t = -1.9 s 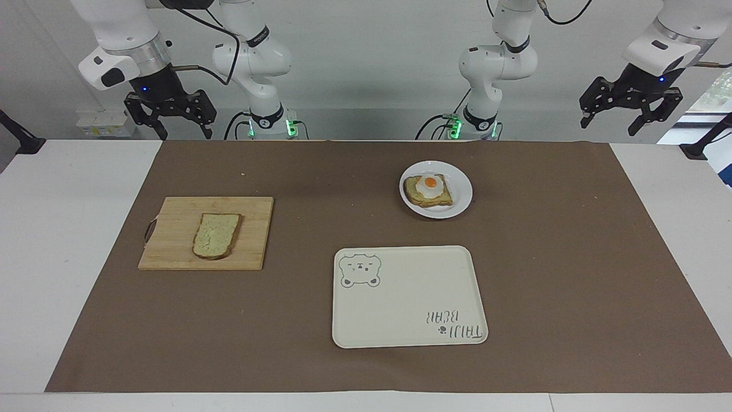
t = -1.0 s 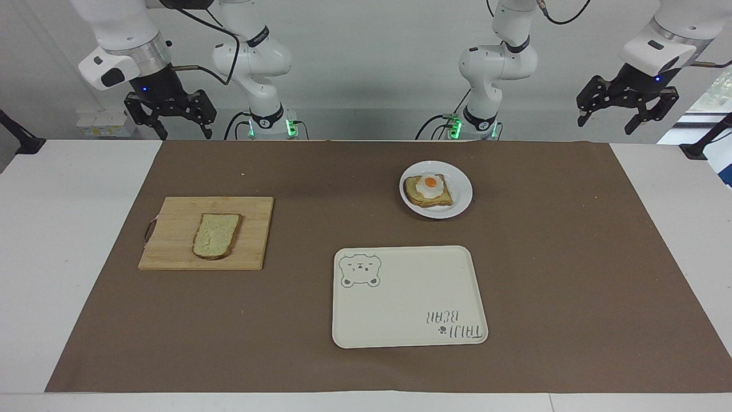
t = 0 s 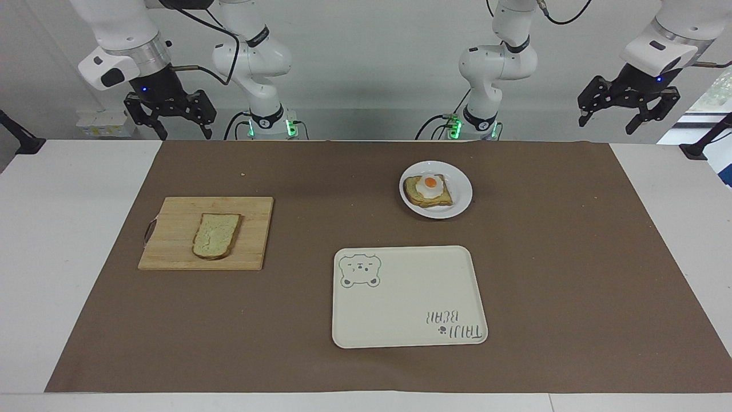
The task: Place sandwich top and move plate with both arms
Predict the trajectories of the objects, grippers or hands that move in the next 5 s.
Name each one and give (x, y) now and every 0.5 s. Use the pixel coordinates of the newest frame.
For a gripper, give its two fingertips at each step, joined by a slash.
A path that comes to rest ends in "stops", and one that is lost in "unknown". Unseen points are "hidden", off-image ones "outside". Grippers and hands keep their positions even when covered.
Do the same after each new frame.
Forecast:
robot's right gripper: (166, 137)/(208, 136) (166, 137)/(208, 136) (166, 137)/(208, 136) (166, 137)/(208, 136) (166, 137)/(208, 136) (166, 137)/(208, 136) (166, 137)/(207, 136) (161, 139)/(203, 139) (162, 139)/(203, 139) (161, 153)/(203, 150) (153, 204)/(191, 196)

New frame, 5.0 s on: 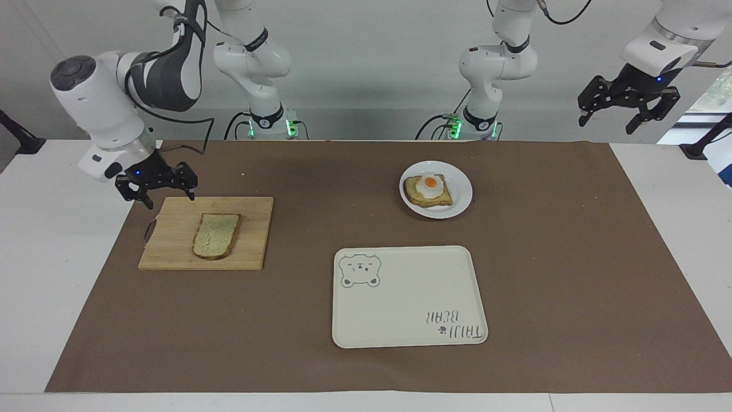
plain bread slice: (217, 236) (217, 236) (217, 236) (217, 236) (219, 236) (220, 234) (218, 226) (221, 211) (247, 190) (287, 182) (316, 185)
robot's right gripper: (153, 203)/(191, 195) (164, 237)/(198, 229) (181, 243)/(210, 237) (191, 241)/(206, 238) (199, 240)/(204, 240) (199, 236)/(202, 235) (197, 221)/(200, 220) (203, 202)/(206, 201) (224, 187)/(227, 185) (267, 181)/(270, 180) (306, 185)/(309, 184)

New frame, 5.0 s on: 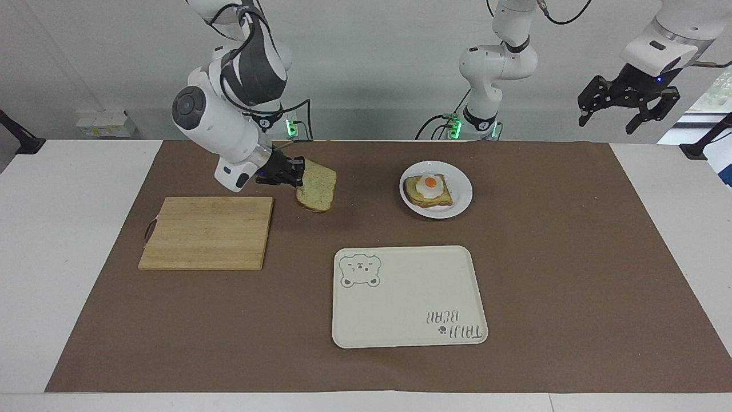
plain bread slice: (316, 185) (358, 187) (387, 188) (420, 189) (438, 190) stops
robot's left gripper: (584, 123)/(628, 130) (584, 123)/(628, 130) (584, 123)/(628, 130) (584, 123)/(628, 130) (584, 123)/(628, 130) (584, 123)/(628, 130) (582, 123)/(626, 130) (536, 140)/(570, 151) (489, 170)/(512, 181) (467, 178)/(484, 192) (459, 186)/(470, 198)
robot's right gripper: (305, 185)/(308, 184) (339, 182)/(342, 181) (390, 184)/(393, 183) (421, 185)/(424, 184) (422, 185)/(425, 184) (410, 194)/(426, 187) (371, 217)/(401, 206) (319, 214)/(353, 207) (281, 212)/(316, 209) (225, 190)/(263, 192) (177, 162)/(216, 167)

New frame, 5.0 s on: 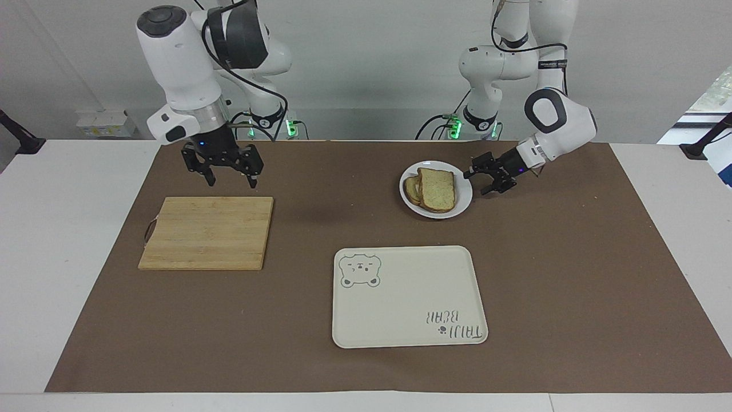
plain bread slice: (437, 190) (437, 189) (437, 185) (440, 198) (421, 237) (409, 288) (407, 296) stops
white round plate: (436, 190) (435, 189) (435, 186) (437, 200) (419, 237) (406, 289) stops
bread slice with fried egg: (429, 190) (428, 189) (427, 189) (428, 202) (409, 241) (395, 295) stops
robot's left gripper: (459, 185)/(470, 198) (465, 189)/(466, 191) (468, 186)/(469, 187) (471, 208)/(471, 209) (443, 258)/(443, 258) (444, 287)/(445, 288) (441, 284)/(441, 284) (446, 283)/(450, 286) (467, 274)/(486, 285) (493, 262)/(517, 277) (525, 238)/(561, 253)
robot's right gripper: (178, 162)/(217, 167) (154, 139)/(195, 143) stops

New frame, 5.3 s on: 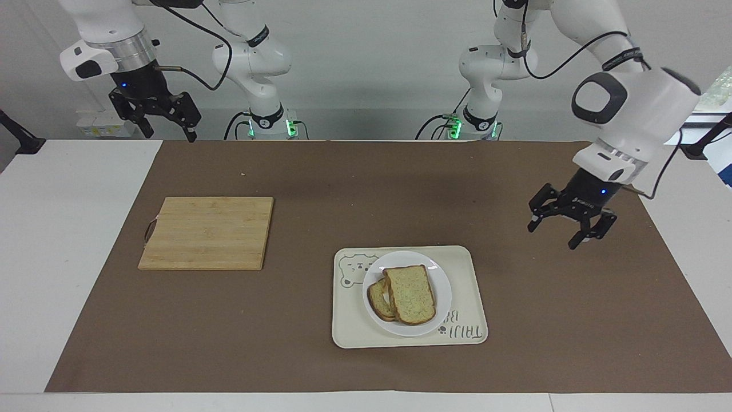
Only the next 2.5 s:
robot's left gripper: (554, 204)/(598, 218) (572, 129)/(616, 138) (573, 119)/(618, 128) stops

